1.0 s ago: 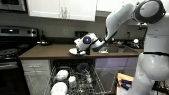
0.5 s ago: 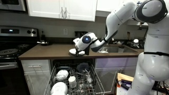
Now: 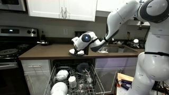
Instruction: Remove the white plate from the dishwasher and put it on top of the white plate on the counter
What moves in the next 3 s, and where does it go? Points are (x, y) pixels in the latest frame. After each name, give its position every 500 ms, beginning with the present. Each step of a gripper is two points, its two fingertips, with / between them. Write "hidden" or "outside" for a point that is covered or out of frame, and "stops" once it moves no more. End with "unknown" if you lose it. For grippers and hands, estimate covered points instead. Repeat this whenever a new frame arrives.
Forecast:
gripper: (75, 48)/(74, 55) (73, 48)/(72, 55) (70, 49)/(69, 56) (73, 53)/(71, 60) (73, 53)/(71, 60) (73, 54)/(70, 60) (74, 54)/(70, 59)

